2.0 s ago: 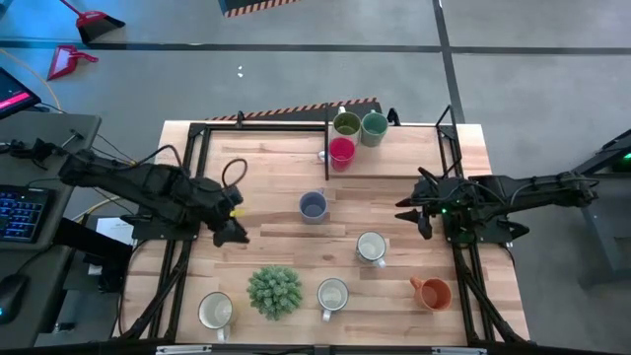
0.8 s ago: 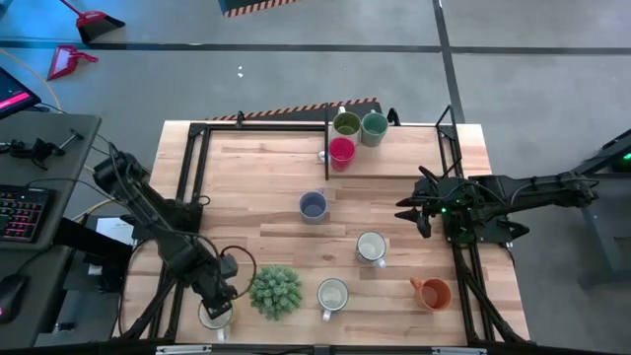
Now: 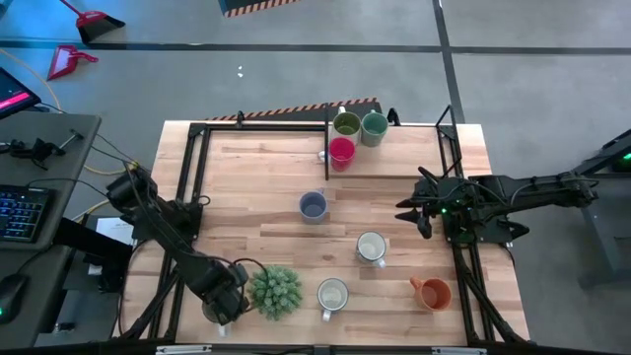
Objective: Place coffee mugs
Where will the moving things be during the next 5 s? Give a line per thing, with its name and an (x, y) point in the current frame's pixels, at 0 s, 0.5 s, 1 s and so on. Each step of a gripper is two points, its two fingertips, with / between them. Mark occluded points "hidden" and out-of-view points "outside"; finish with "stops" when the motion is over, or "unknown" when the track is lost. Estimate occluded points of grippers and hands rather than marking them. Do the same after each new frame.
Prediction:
cream white mug: (217, 313) (216, 305) (218, 284) (246, 240) (291, 216) (311, 241) (321, 248) stops
robot's left gripper: (217, 290)/(222, 301) (219, 290)/(219, 292) (209, 273)/(210, 274) (244, 229)/(244, 230) (289, 202)/(290, 202) (313, 229)/(314, 230) (322, 234)/(322, 234) (322, 238)/(322, 238) (319, 238)/(319, 239) (316, 240)/(317, 242) (314, 240)/(317, 247)

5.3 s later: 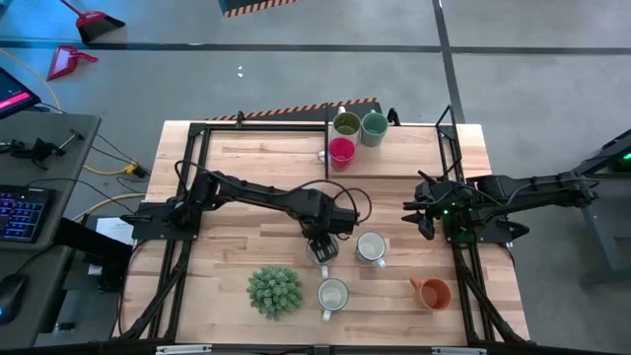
robot's left gripper: (313, 234)/(318, 243) (312, 221)/(313, 233) (279, 192)/(280, 205) (243, 179)/(245, 191) (229, 189)/(232, 202) (228, 188)/(228, 202) stops
robot's right gripper: (402, 218)/(404, 210) (402, 216)/(404, 208) (394, 214)/(395, 206) (378, 197)/(379, 188) (356, 196)/(359, 187) (342, 206)/(345, 197) (331, 216)/(336, 208) (319, 211)/(321, 202) (312, 218)/(313, 208) (313, 220)/(314, 210) (312, 223)/(313, 213)

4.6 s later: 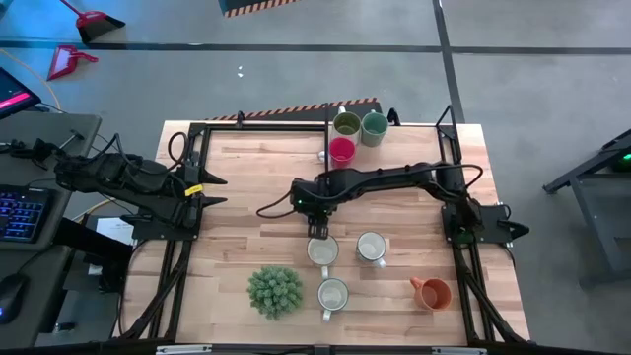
robot's right gripper: (312, 221)/(313, 211) (310, 222)/(311, 212) (306, 220)/(307, 211) (303, 219)/(305, 210) (301, 219)/(304, 210) (303, 211)/(303, 211) (298, 202)/(298, 202) (334, 170)/(334, 170) (368, 143)/(368, 143) (393, 159)/(393, 159) (397, 157)/(397, 157)

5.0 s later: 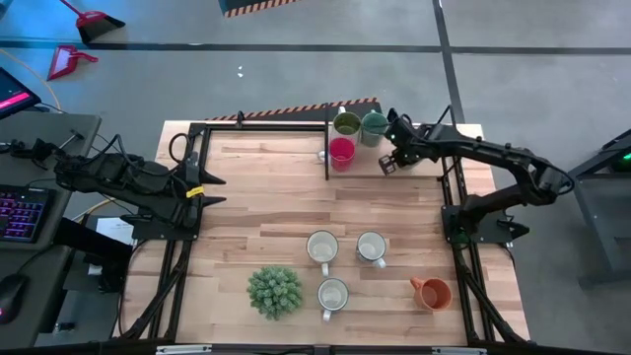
blue-grey mug: (405, 154) (412, 138) (415, 134) (418, 133) (427, 127) stops
robot's right gripper: (397, 157)/(397, 157) (398, 137)/(398, 137) (404, 132)/(404, 132) (410, 131)/(410, 131) (418, 126)/(418, 126) (416, 129)/(416, 129) (415, 129)/(415, 129) (414, 129)/(416, 128) (412, 129)/(417, 128) (417, 125)/(424, 124) (399, 117)/(406, 115)

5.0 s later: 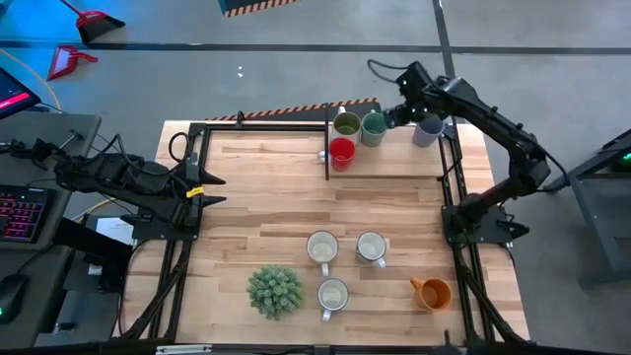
robot's right gripper: (399, 117)/(406, 115) (359, 154)/(364, 149) (333, 203)/(337, 196) (348, 239)/(351, 231) (351, 271)/(353, 262) (379, 280)/(382, 272) (413, 299)/(419, 293) (423, 310)/(431, 306) (423, 305)/(431, 303) (417, 303)/(426, 302) (407, 301)/(415, 299)

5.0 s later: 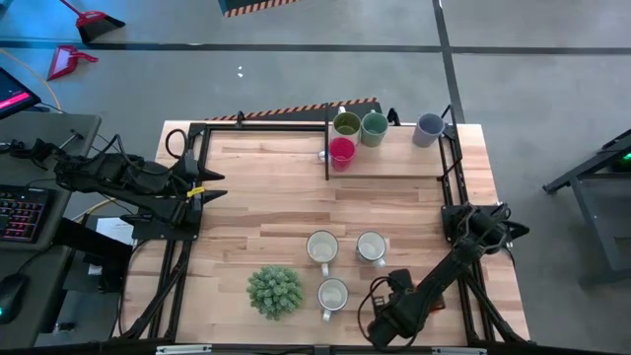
orange mug: (425, 297) (411, 293) (403, 290) (403, 289) (403, 288) (403, 287) (402, 288) (398, 280) (389, 255) (381, 230) (391, 192)
robot's right gripper: (407, 301)/(415, 299) (392, 296)/(400, 296) (386, 285)/(394, 283) (391, 303)/(398, 299) (393, 309)/(399, 303) (394, 311)/(400, 305) (389, 311)/(395, 305) (389, 304)/(390, 304) (390, 290)/(390, 290) (362, 239)/(362, 239) (356, 184)/(356, 184)

